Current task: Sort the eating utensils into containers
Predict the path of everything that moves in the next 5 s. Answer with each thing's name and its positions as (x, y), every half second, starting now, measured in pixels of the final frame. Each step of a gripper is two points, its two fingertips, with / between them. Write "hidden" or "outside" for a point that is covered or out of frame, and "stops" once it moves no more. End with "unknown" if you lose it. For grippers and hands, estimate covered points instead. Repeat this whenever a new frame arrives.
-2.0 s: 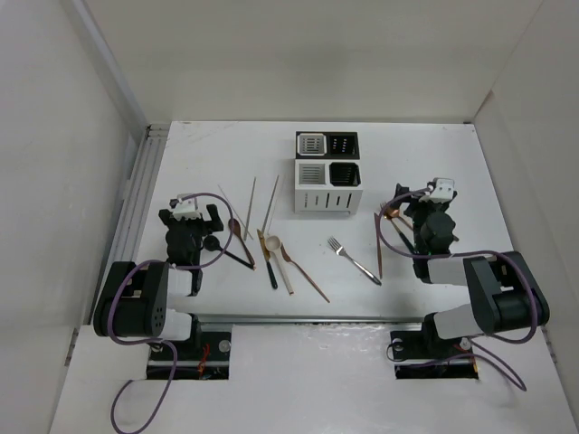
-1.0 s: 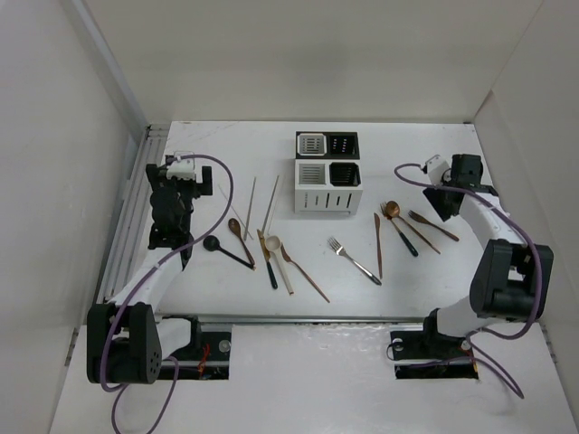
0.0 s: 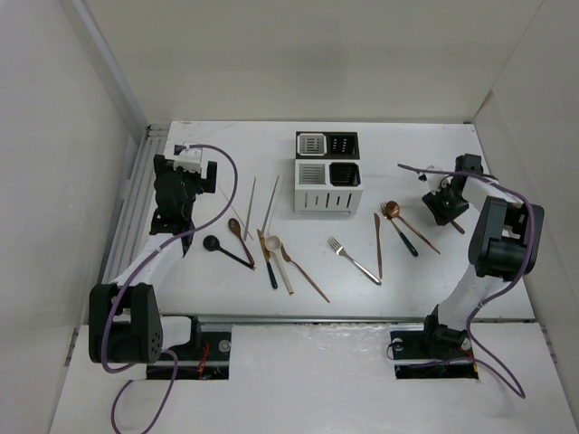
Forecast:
dark wooden fork: (443, 214) (443, 213) (439, 207) (372, 107) (342, 123) (341, 136) (337, 137) stops
copper spoon: (411, 226) (411, 226) (411, 226) (411, 226) (411, 226) (411, 226) (411, 226) (411, 225) (413, 223) (412, 222) (394, 175)
robot's left gripper: (173, 161)/(208, 166) (174, 163)/(209, 169) (173, 163)/(209, 170) (175, 156)/(210, 163) (189, 163)/(222, 172) (197, 170)/(229, 178) (199, 177)/(230, 184) stops
robot's right gripper: (435, 224)/(447, 216) (437, 216)/(445, 211) (437, 206)/(438, 205) (375, 104)/(377, 103) (336, 125)/(338, 125) (332, 134)/(350, 130) (390, 119)/(417, 113) (408, 214)/(425, 206) (402, 222)/(414, 215) (403, 216)/(404, 215) (416, 134)/(418, 133)

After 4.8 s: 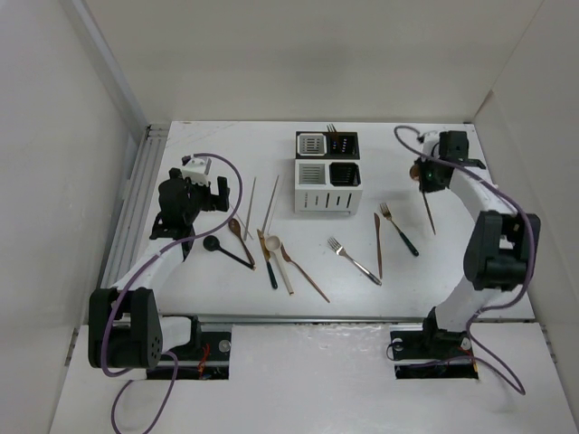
copper spoon: (423, 196) (346, 139) (315, 118) (312, 118) (309, 110) (304, 125) (300, 134) stops
black spoon: (227, 252) (227, 252) (227, 252) (227, 252) (227, 252) (227, 252) (227, 252) (227, 252) (227, 252) (226, 253) (210, 255)
white chopstick: (235, 212) (235, 212) (235, 212) (235, 212) (235, 212) (235, 212) (235, 212) (235, 212) (235, 212) (238, 212) (250, 206)
robot's left gripper: (197, 181)/(229, 188) (197, 181)/(229, 188) (197, 187)/(229, 193) (197, 189)/(228, 194) (196, 189)/(228, 194) (196, 189)/(228, 194) (192, 191)/(214, 187) (235, 232)/(252, 232) (239, 248)/(253, 248) (240, 244)/(246, 244) (238, 243)/(240, 243)
robot's right gripper: (418, 188)/(420, 187) (335, 98)/(337, 97) (312, 110)/(314, 110) (307, 112)/(309, 111) (305, 101)/(307, 101) (303, 120)/(312, 117) (310, 115)/(337, 107) (313, 159)/(343, 154) (333, 168)/(365, 167) (342, 167)/(375, 166) (347, 165)/(382, 165)

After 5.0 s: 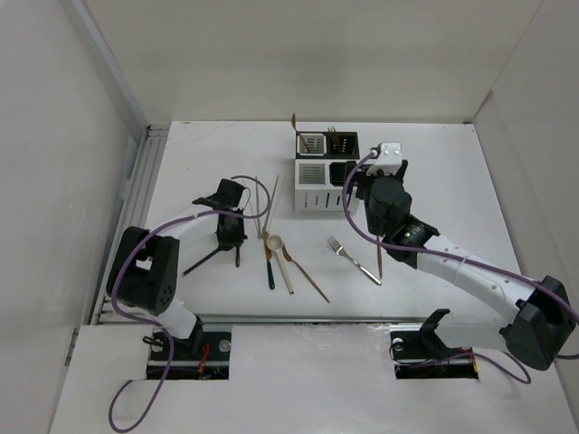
dark wooden spoon: (238, 241) (254, 141) (301, 118) (314, 127) (317, 138) (318, 143) stops
black spoon: (209, 255) (208, 255) (208, 255) (208, 255) (208, 255) (208, 255) (208, 255) (208, 255) (216, 236) (252, 137) (285, 129)
robot's left gripper: (238, 243)/(240, 243) (246, 148)/(248, 149) (308, 115)/(310, 116) (315, 126)/(319, 128) (291, 128)/(311, 139) (226, 187)/(239, 215) (219, 225)/(230, 249) (220, 232)/(230, 250) (224, 234)/(230, 243) (260, 107)/(269, 118) (307, 94)/(316, 105)
robot's right gripper: (347, 165)/(382, 165) (358, 136)/(392, 134) (362, 124)/(395, 120) (380, 118)/(414, 114) (380, 121)/(415, 115) (339, 156)/(373, 140) (330, 175)/(363, 157) (335, 173)/(369, 156) (337, 172)/(372, 155) (356, 153)/(392, 146) (359, 149)/(395, 142)

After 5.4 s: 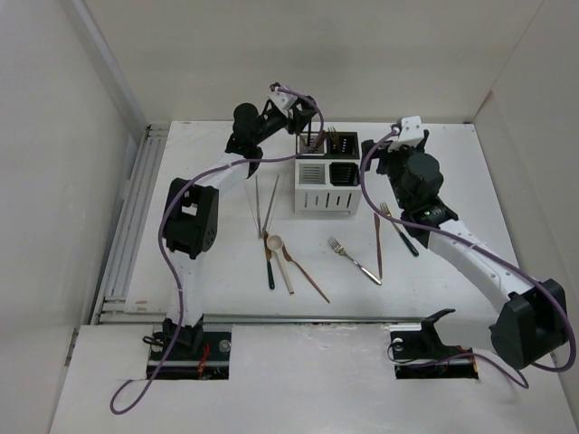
black spoon: (308, 125) (304, 146) stops
gold fork with dark green handle: (399, 229) (399, 229) (399, 229) (399, 229) (400, 223) (404, 208) (358, 94) (339, 117) (331, 136) stops
robot's left gripper: (307, 98)/(316, 109) (302, 113)/(318, 129) (259, 88)/(283, 106) (218, 135)/(247, 150) (212, 137)/(243, 153) (209, 144)/(240, 159) (227, 168)/(253, 182) (223, 179)/(249, 186) (227, 191)/(249, 195) (252, 183)/(268, 187) (253, 197)/(264, 199)
robot's right gripper: (360, 142)/(398, 135) (384, 151)/(419, 143) (391, 209)/(407, 208) (398, 233)/(415, 232) (401, 240)/(410, 239) (405, 226)/(409, 225) (359, 102)/(363, 101) (334, 129)/(338, 127) (331, 142)/(344, 137) (340, 114)/(364, 107) (356, 124)/(380, 118)

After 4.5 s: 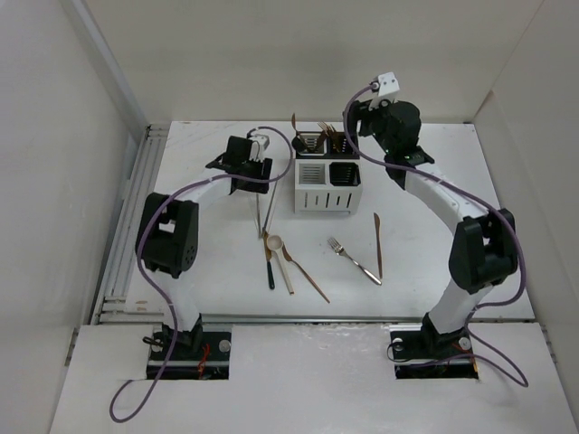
silver chopstick: (258, 207) (258, 207) (258, 207) (258, 207) (259, 207) (261, 207) (259, 209) (257, 209) (256, 209) (254, 190) (261, 154)
white chopstick: (251, 206) (251, 206) (251, 206) (251, 206) (252, 205) (254, 204) (250, 198) (247, 193) stops
robot's left gripper: (252, 184)/(268, 188) (254, 197)/(264, 199) (256, 195)/(263, 197) (258, 192)/(267, 195) (258, 195)/(267, 198) (259, 199)/(266, 201) (262, 201)/(264, 201) (259, 205)/(265, 206) (261, 203)/(263, 204) (260, 193)/(262, 194) (254, 140)/(256, 141)
robot's right gripper: (342, 112)/(365, 105) (356, 124)/(380, 118) (361, 124)/(386, 119) (364, 130)/(389, 125) (369, 133)/(393, 127) (378, 134)/(404, 129) (387, 135)/(415, 130) (394, 138)/(423, 133) (399, 139)/(429, 134) stops

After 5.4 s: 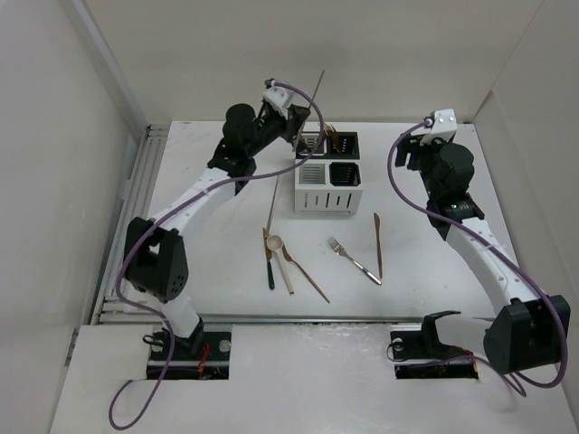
silver chopstick: (308, 110) (319, 140) (323, 160) (328, 158) stops
white chopstick: (247, 193) hidden hidden (247, 193) (247, 193) (246, 193) (243, 186) (255, 147) (305, 119) (323, 148) (327, 159)
robot's left gripper: (307, 109)/(309, 110) (318, 136)/(320, 137) (297, 146)/(316, 157) (226, 157)/(244, 169) (231, 200)/(244, 208) (241, 202)/(244, 204) (240, 200)/(241, 200) (247, 148)/(248, 149) (305, 117)/(307, 119) (324, 145)/(325, 147) (316, 160)/(324, 168)
robot's right gripper: (395, 138)/(425, 134) (402, 138)/(433, 133) (400, 140)/(431, 134) (384, 147)/(414, 139) (381, 147)/(411, 140) (383, 145)/(414, 138) (388, 142)/(419, 136) (392, 142)/(424, 136) (393, 143)/(425, 138) (401, 146)/(435, 140) (388, 162)/(422, 158)

